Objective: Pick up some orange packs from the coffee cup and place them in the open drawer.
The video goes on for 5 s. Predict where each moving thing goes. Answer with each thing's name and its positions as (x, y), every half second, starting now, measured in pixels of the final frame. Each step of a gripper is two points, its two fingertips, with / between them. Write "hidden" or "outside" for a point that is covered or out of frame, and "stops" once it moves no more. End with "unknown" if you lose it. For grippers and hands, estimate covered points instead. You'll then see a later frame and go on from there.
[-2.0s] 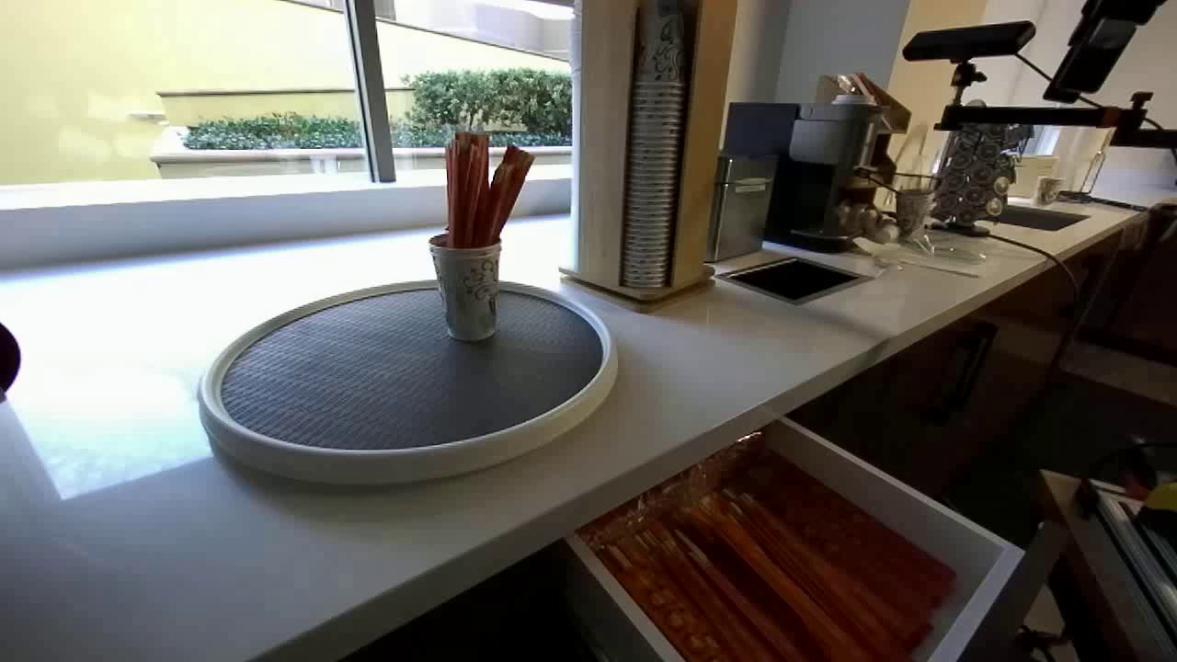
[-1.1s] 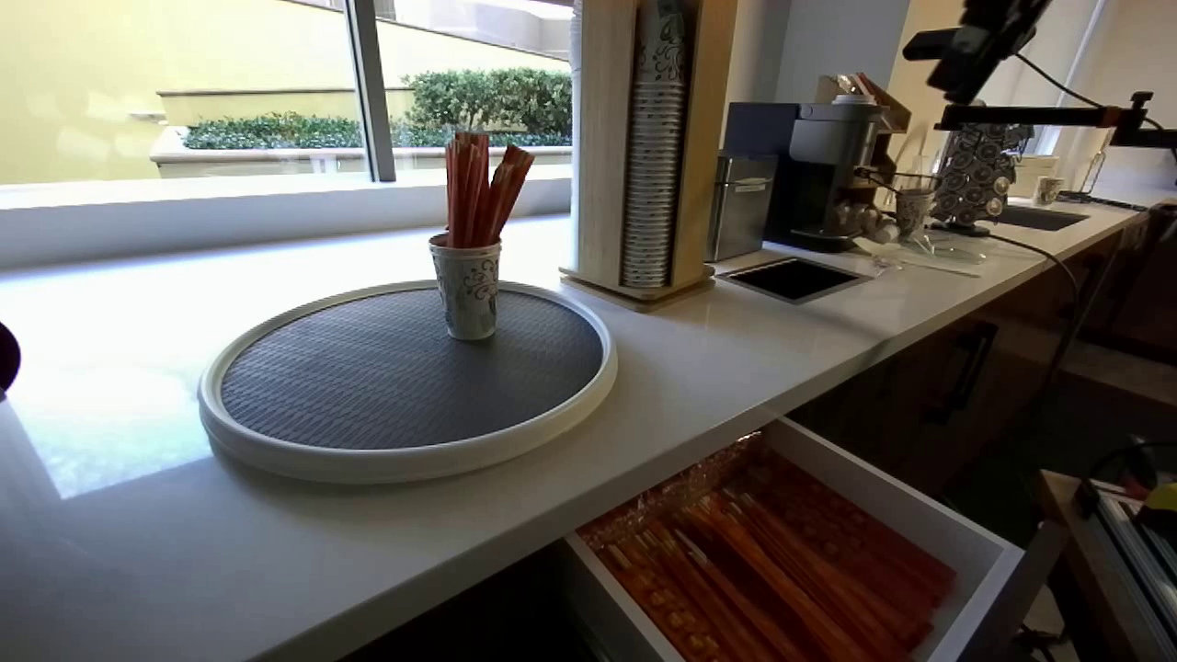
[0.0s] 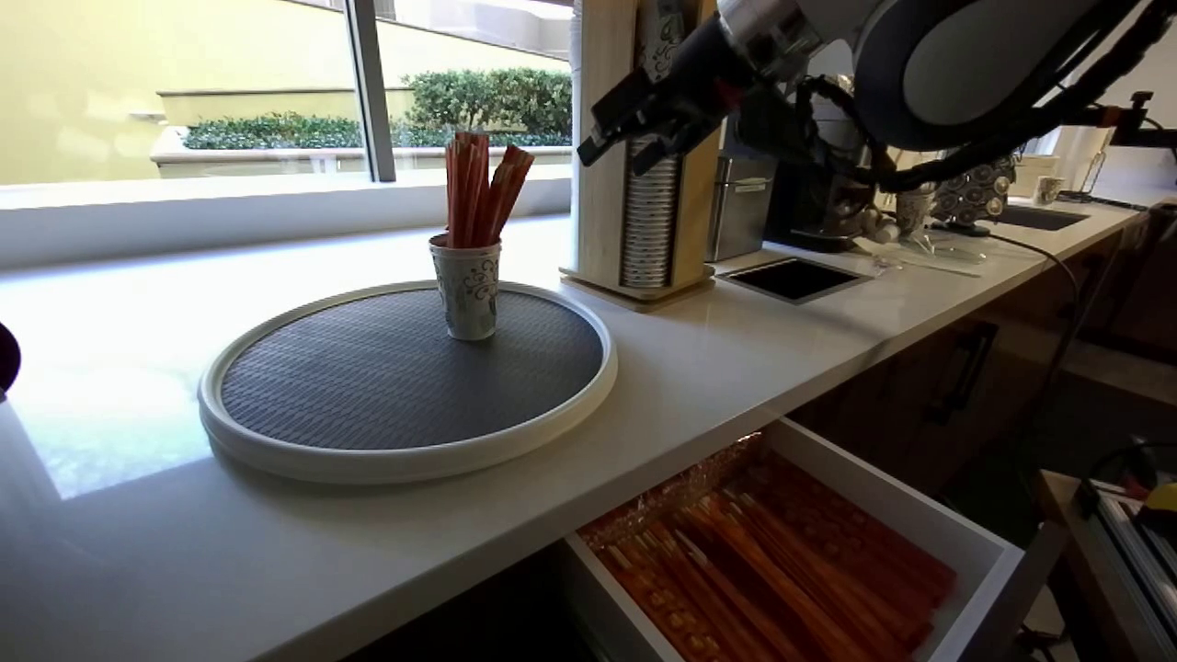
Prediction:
bundle of orange packs: (478, 230) (478, 230) (478, 230) (478, 230) (478, 230) (478, 230) (473, 229) (467, 228) (463, 225) (462, 218) (469, 207)
single orange pack: (462, 234) (462, 234) (462, 234) (462, 234) (462, 234) (462, 234) (455, 236) (446, 239) (436, 241) (423, 242) (421, 237)
gripper: (633, 169)/(585, 159) (624, 165)/(578, 157) (615, 167)/(580, 168) (562, 202)/(532, 211) (551, 196)/(521, 208) (524, 191)/(495, 210) (490, 184)/(463, 212) (465, 181)/(443, 206) (446, 190)/(440, 197) (440, 188)/(438, 190) (443, 150)/(441, 152)

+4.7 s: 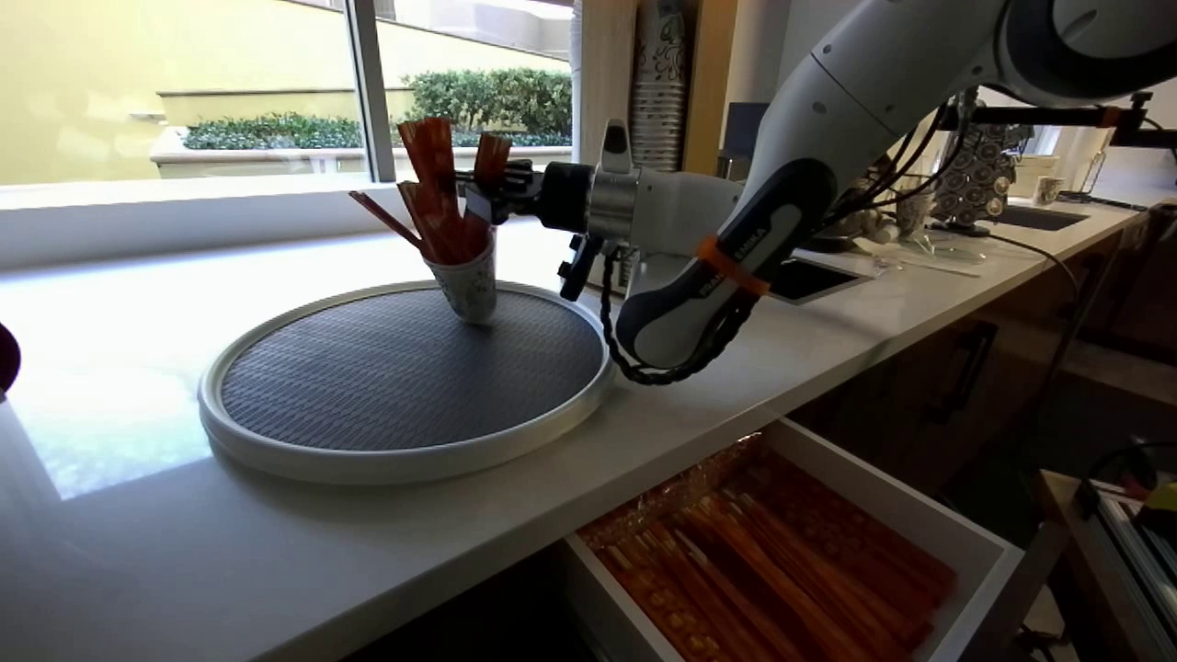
bundle of orange packs: (462, 215) (475, 199) (489, 184) (502, 166) (502, 116) (507, 100) (517, 67) (536, 30) (571, 11) (604, 46) (633, 128)
single orange pack: (417, 243) (423, 232) (429, 221) (432, 212) (444, 283) (459, 330) stops
patterned white coffee cup: (465, 279) (473, 277) (480, 274) stops
pair of orange packs: (447, 248) (453, 241) (459, 233) (465, 226) stops
gripper: (441, 176)/(439, 178) (447, 124)/(445, 125) (469, 121)/(466, 122) (490, 129)/(487, 130) (489, 81)/(486, 82) (496, 69)/(493, 68) (504, 35)/(501, 35) outside outside outside (610, 69)/(610, 64)

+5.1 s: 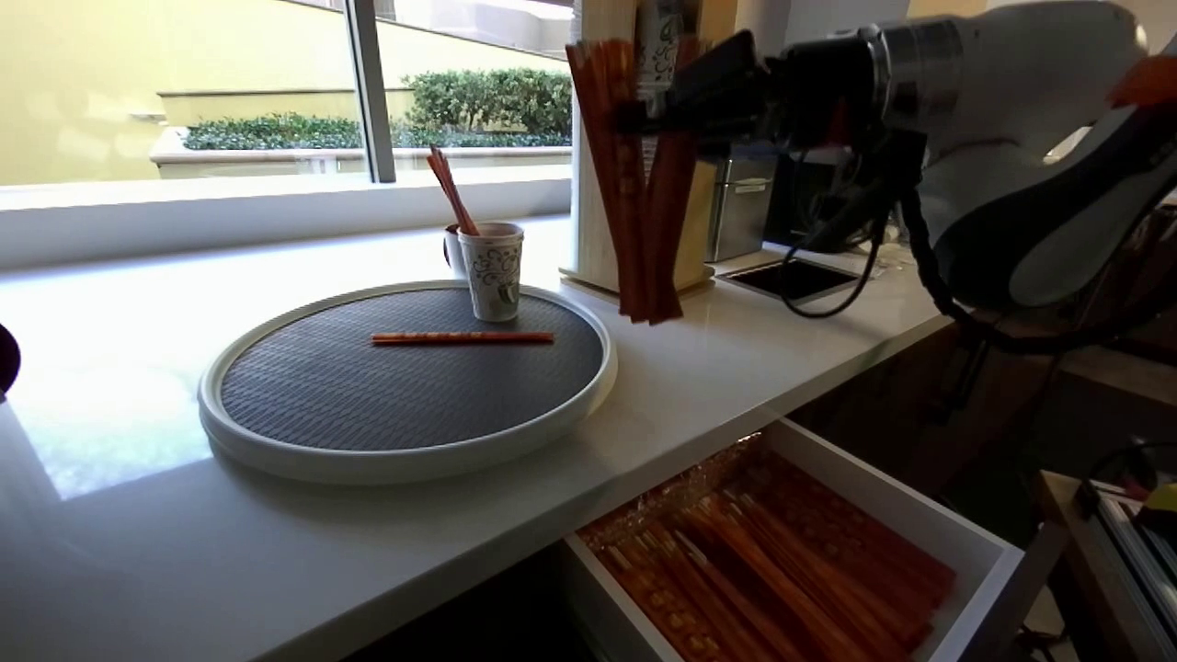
bundle of orange packs: (640, 180) (669, 289) (698, 378) (730, 435) (763, 482) (776, 502) (770, 537) (756, 576) (752, 592) stops
gripper: (616, 120)/(616, 115) (638, 293)/(638, 289) (635, 297)/(635, 294) (663, 390)/(663, 387) (699, 428)/(699, 427) (715, 454)/(716, 453) (727, 483)/(728, 483) (743, 514)/(748, 520) (784, 524)/(802, 545) (839, 498)/(857, 528) (876, 476)/(893, 514)

